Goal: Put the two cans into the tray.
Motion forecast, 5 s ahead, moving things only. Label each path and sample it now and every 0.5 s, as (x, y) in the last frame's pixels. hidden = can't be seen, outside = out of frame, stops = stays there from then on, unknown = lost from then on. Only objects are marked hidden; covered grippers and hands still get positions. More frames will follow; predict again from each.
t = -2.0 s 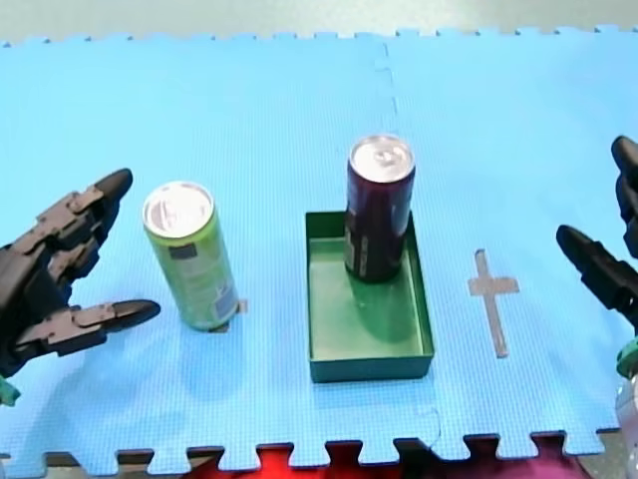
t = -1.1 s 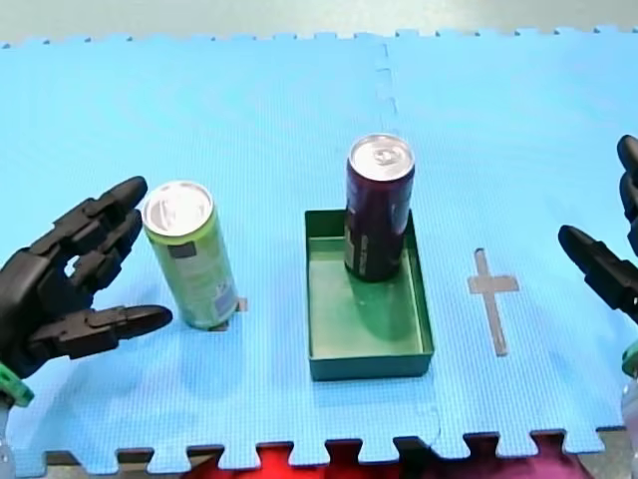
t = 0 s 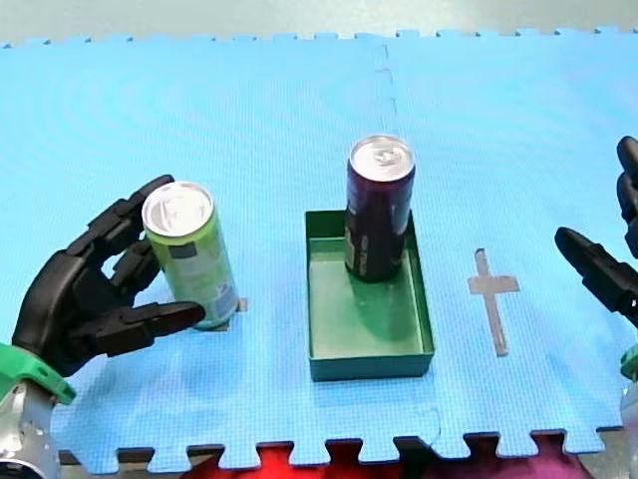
green can: (192, 256) (192, 256) (192, 256) (192, 256) (192, 256) (192, 256) (192, 256) (195, 255) (200, 255) (202, 247) (199, 245)
robot's left hand: (176, 262) (177, 259) (177, 254) (181, 246) (188, 240) (191, 237) (198, 231) (204, 227) (208, 227) (224, 233) (223, 242)
robot's right hand: (586, 197) (586, 195) (586, 194) (587, 193) (588, 191) (589, 188) (591, 179) stops

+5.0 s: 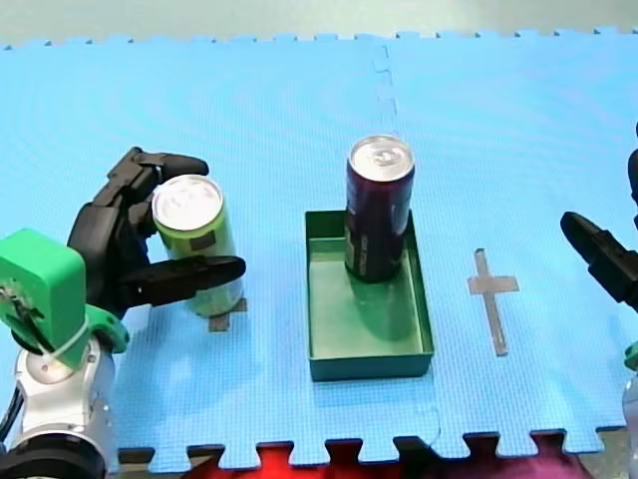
green can: (199, 245) (197, 245) (207, 239) (226, 248) (233, 230) (236, 219) (251, 208) (264, 203) (278, 202) (309, 206) (329, 214)
robot's left hand: (223, 242) (219, 241) (229, 234) (253, 245) (263, 228) (267, 219) (281, 213) (294, 206) (309, 206) (344, 206) (363, 212)

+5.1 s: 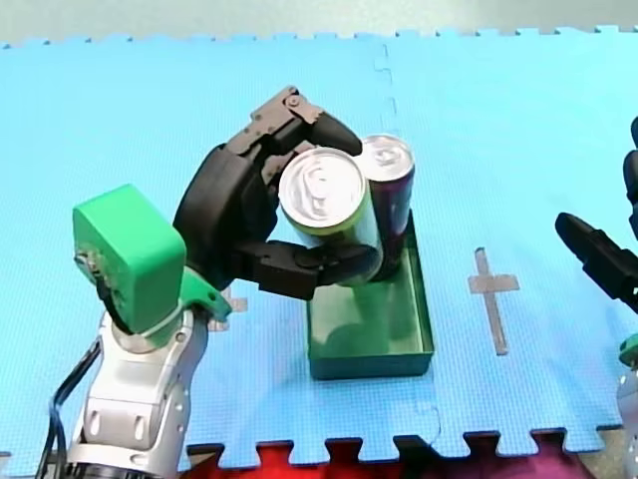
green can: (332, 216) (331, 223) (330, 239) (328, 249) (331, 253) (331, 267) (324, 272) stops
robot's left hand: (363, 214) (364, 215) (359, 235) (350, 244) (352, 246) (357, 231) (347, 224) (358, 219) (367, 164) (335, 149) (291, 145)
robot's right hand: (589, 179) (587, 179) (586, 178) (587, 179) (586, 181) (587, 182) (585, 184) (580, 184) (570, 180) (570, 179) (581, 184)

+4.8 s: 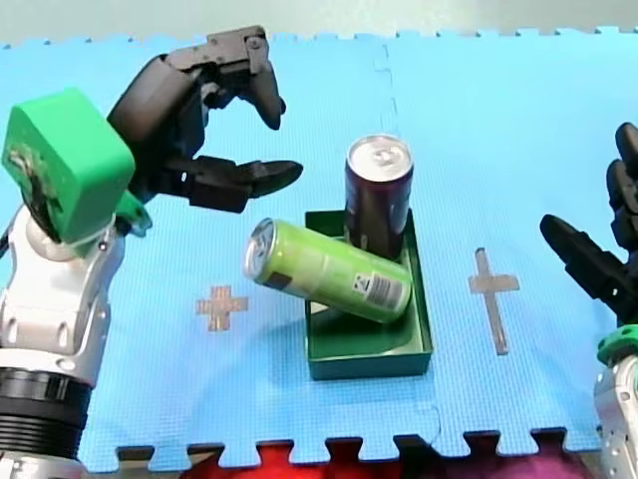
robot's left hand: (299, 138) (290, 157) (287, 181) (260, 185) (248, 200) (219, 222) (202, 214) (202, 201) (212, 208) (194, 226) (190, 268)
robot's right hand: (571, 183) (585, 184) (591, 185) (600, 189) (605, 190) (608, 192) (609, 192) (553, 244) (505, 267) (526, 260) (536, 260)

